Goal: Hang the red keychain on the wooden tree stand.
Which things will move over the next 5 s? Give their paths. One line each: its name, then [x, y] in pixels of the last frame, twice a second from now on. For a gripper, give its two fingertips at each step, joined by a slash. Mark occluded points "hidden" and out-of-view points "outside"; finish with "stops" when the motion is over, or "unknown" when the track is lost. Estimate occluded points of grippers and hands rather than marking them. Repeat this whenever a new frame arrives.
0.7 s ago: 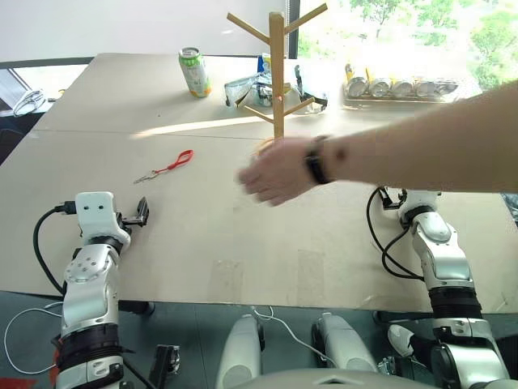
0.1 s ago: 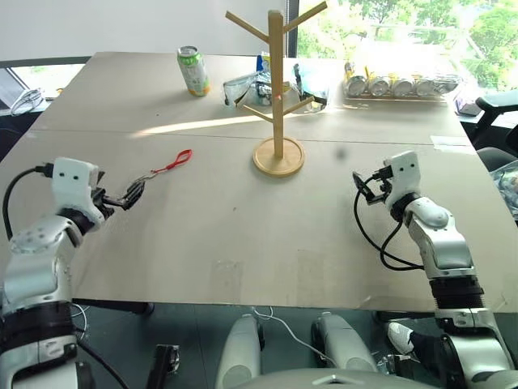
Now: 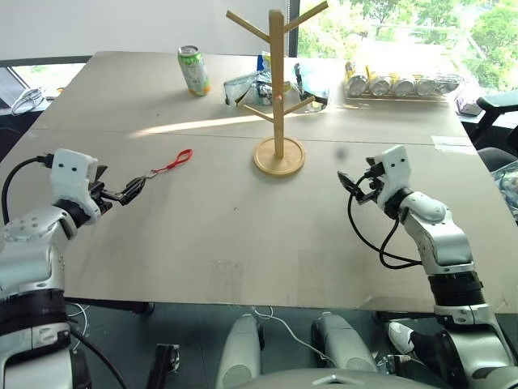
red keychain: [167, 165] [167, 165] [167, 165] [170, 164] [173, 163] [184, 155] [223, 142] [256, 128] [270, 118] stops
left gripper: [146, 177]/[108, 166] [170, 173]/[138, 161] [195, 169]/[168, 156] [195, 166]/[175, 156] [191, 163]/[182, 157] [195, 152]/[192, 149] [229, 139]/[225, 135] [258, 125]/[255, 121] [272, 115]/[269, 111] [270, 116]/[267, 112] [272, 119]/[269, 116]
right gripper: [338, 172]/[366, 159] [312, 178]/[336, 158] [287, 184]/[307, 158] [294, 179]/[315, 155] [298, 174]/[322, 150] [305, 171]/[329, 144] [314, 158]/[340, 129] [317, 150]/[345, 117] [314, 149]/[343, 113] stops

